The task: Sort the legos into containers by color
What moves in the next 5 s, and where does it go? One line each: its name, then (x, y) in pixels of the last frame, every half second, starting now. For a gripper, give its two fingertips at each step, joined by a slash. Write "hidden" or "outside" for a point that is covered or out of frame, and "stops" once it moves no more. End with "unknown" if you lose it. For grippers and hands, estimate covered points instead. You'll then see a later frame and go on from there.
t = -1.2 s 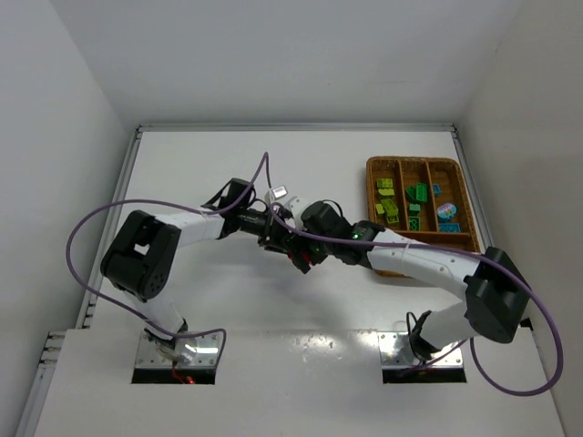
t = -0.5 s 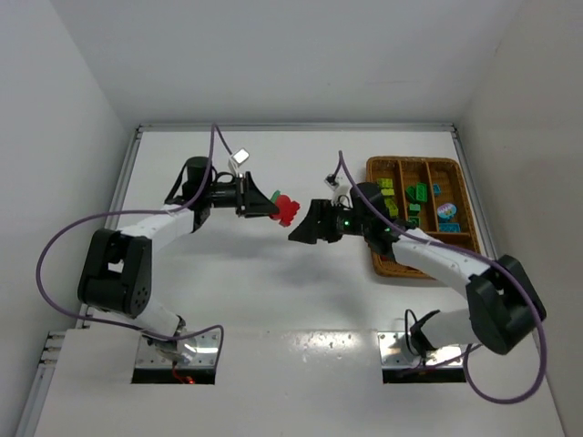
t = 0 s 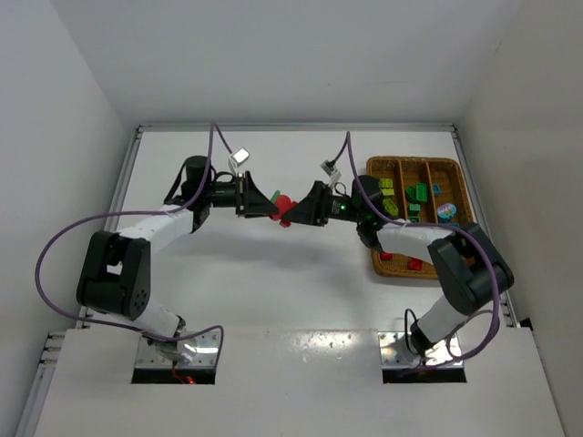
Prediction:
red rectangular lego brick: (290, 215) (299, 210) (351, 223) (413, 252) stops
red rounded lego piece: (281, 207) (278, 205) (286, 208) (300, 215) (305, 210) (306, 213) (305, 213) (303, 216) (304, 221) (310, 221) (338, 219)
flat green lego plate: (272, 200) (270, 199) (278, 202) (293, 208) (298, 203) (300, 205) (300, 204) (299, 208) (298, 213) (297, 212) (286, 201)
robot's left gripper: (277, 212)/(279, 210) (275, 210)/(277, 208) (282, 212)/(286, 210) (295, 220)/(300, 219) (299, 214)/(303, 213) (303, 218)/(305, 217) (302, 217)/(305, 216) (301, 215)/(304, 215) (298, 213)/(301, 213) (297, 217)/(298, 217) (277, 199)/(279, 198)
robot's right gripper: (282, 216)/(287, 217) (291, 213)/(294, 214) (365, 211)/(374, 215) (405, 241)/(422, 251) (354, 212)/(372, 217) (308, 214)/(315, 213) (305, 207)/(307, 208) (305, 211)/(308, 211) (306, 214)/(309, 214) (307, 215)/(309, 215) (327, 210)/(332, 211)

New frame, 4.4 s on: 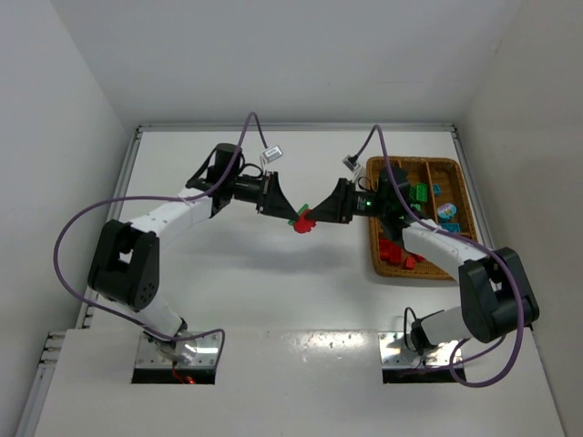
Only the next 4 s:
red rounded lego piece: (304, 221) (332, 219) (381, 233) (416, 259) (422, 263) stops
flat green lego plate: (299, 214) (288, 203) (312, 199) (368, 196) (411, 190) (423, 188) (421, 206) (422, 214) (422, 216)
robot's left gripper: (297, 217)/(298, 217) (277, 201)/(279, 200) (311, 206)/(315, 205) (367, 196)/(372, 195) (408, 195)/(413, 194) (422, 191)/(427, 188) (412, 196)/(426, 187) (409, 197)/(426, 191) (324, 177)/(349, 178)
robot's right gripper: (307, 215)/(309, 216) (324, 208)/(328, 209) (400, 226)/(409, 231) (409, 240)/(436, 260) (439, 210)/(463, 238) (450, 217)/(475, 246) (451, 218)/(478, 247) (447, 217)/(476, 246) (426, 231)/(456, 255)

